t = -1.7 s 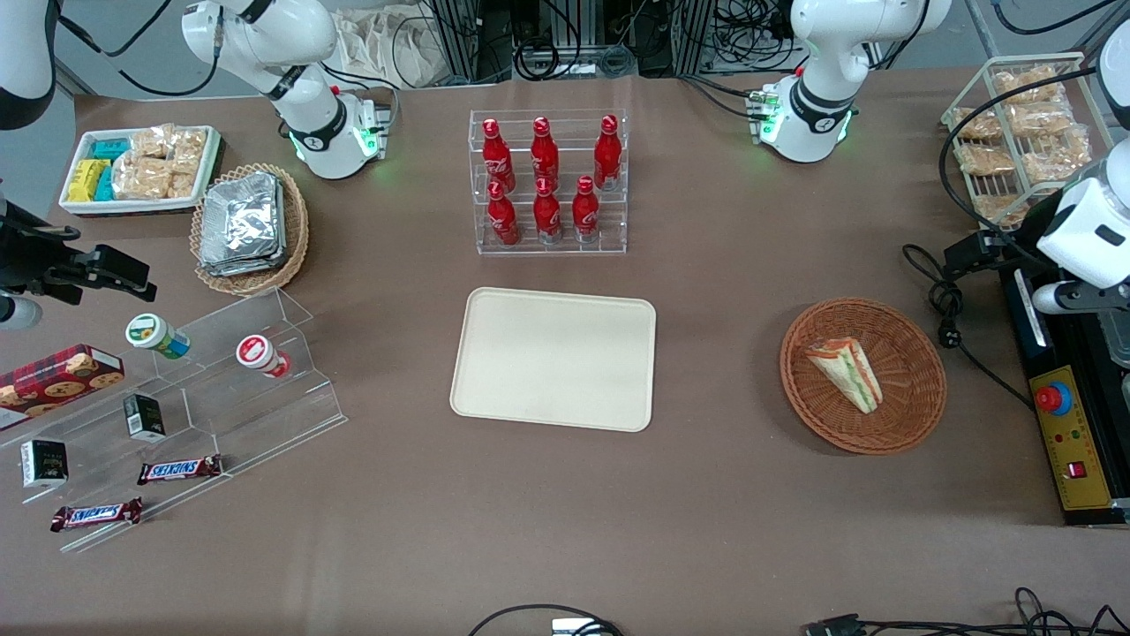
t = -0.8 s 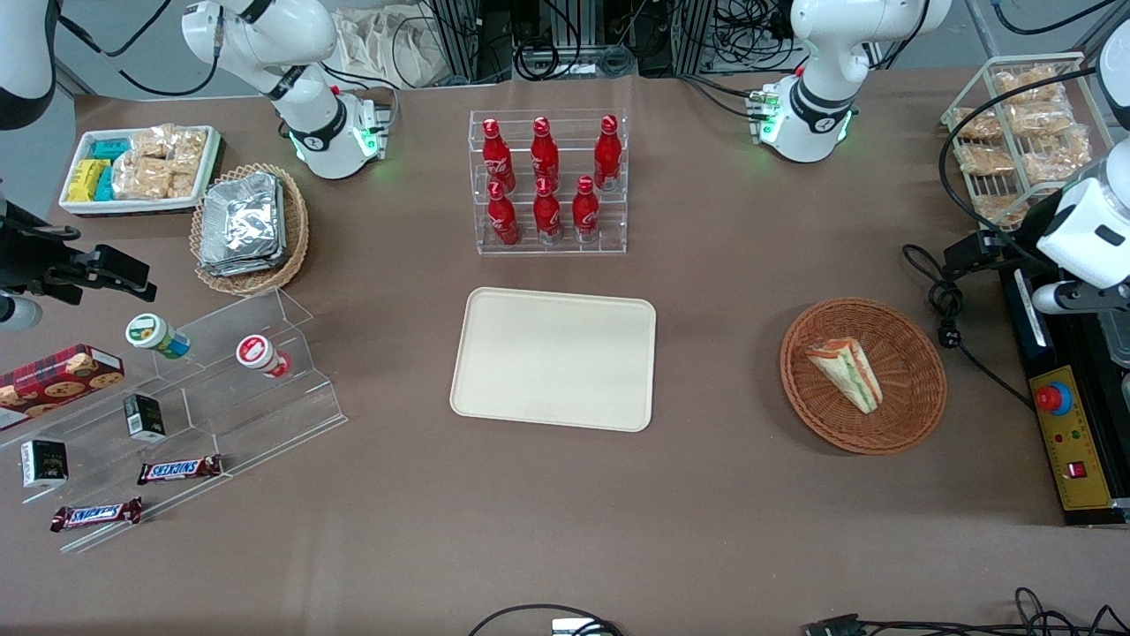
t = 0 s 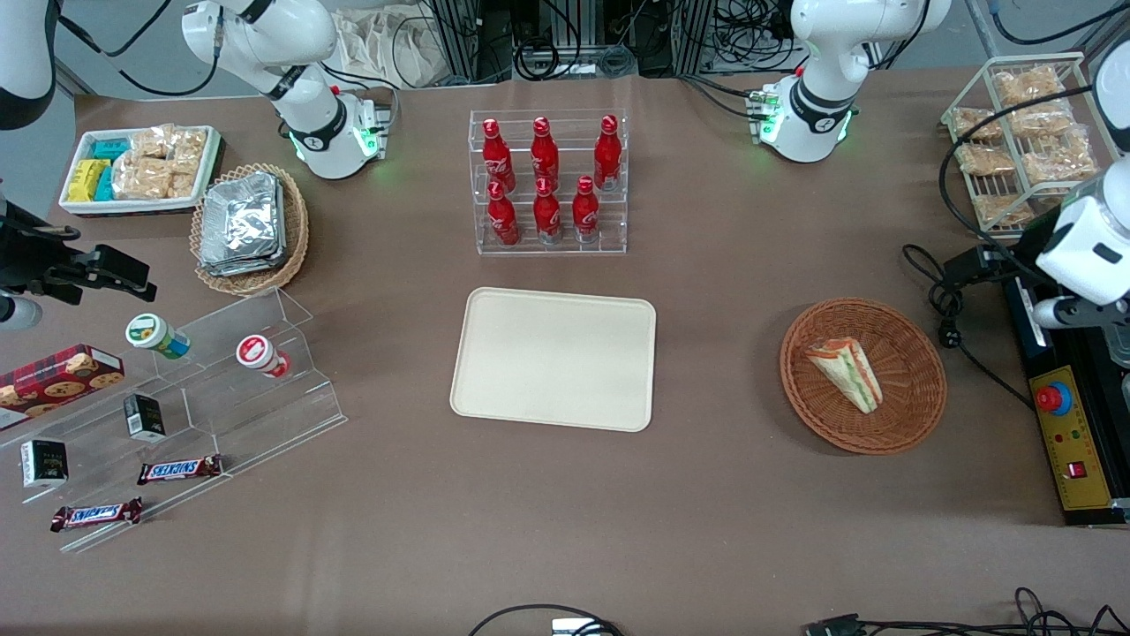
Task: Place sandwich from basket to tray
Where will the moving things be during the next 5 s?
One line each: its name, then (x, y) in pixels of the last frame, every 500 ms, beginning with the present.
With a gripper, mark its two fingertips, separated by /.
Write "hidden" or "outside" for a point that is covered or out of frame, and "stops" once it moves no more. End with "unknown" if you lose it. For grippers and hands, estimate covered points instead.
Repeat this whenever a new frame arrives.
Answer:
triangular sandwich: (849, 371) (849, 371) (849, 371) (849, 371) (849, 371) (849, 371) (849, 371) (849, 371) (859, 366) (844, 356) (766, 341)
gripper: (949, 287)/(1018, 281) (941, 316)/(1004, 305) (912, 345)/(965, 324) (891, 369)/(933, 340) (870, 387)/(908, 357) (852, 392)/(888, 362) (838, 390)/(872, 360) (830, 384)/(859, 359) (844, 375)/(855, 366) (842, 367)/(857, 359) (745, 347)/(763, 344)

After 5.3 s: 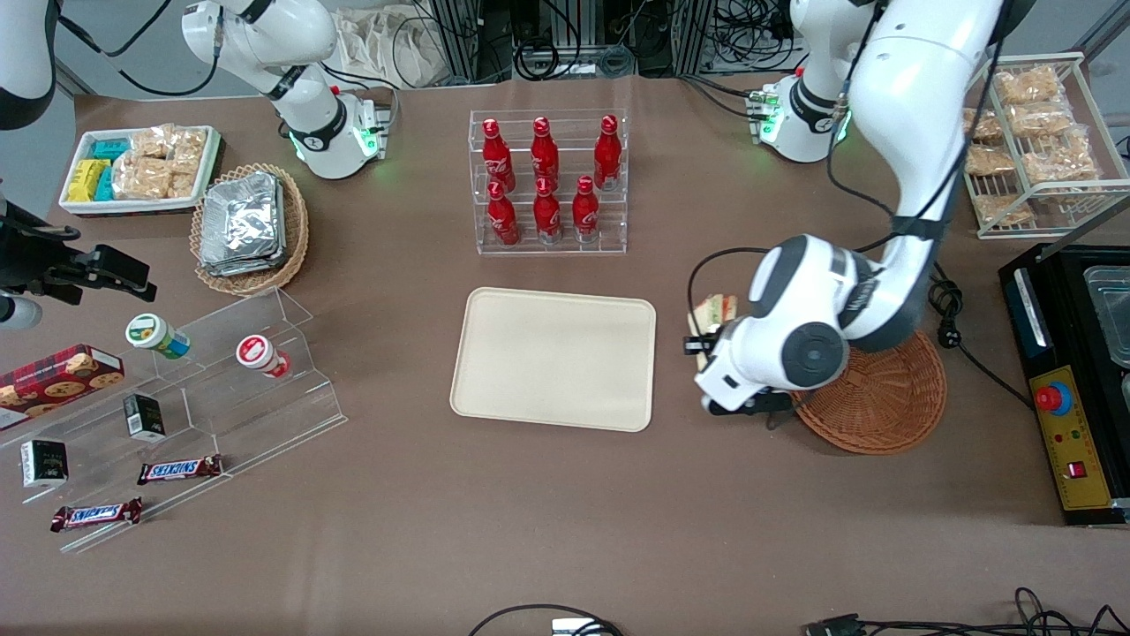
triangular sandwich: (717, 330) (659, 326) (638, 342) (633, 350) (627, 359) stops
gripper: (700, 342)/(718, 340) (645, 332)/(662, 333) (625, 344)/(642, 347) (623, 350)/(641, 352) (605, 358)/(649, 363) (640, 405)/(689, 403) (767, 399)/(824, 392) (860, 325)/(932, 319) (946, 278)/(1022, 272) (927, 259)/(1000, 254) (933, 255)/(1005, 248)

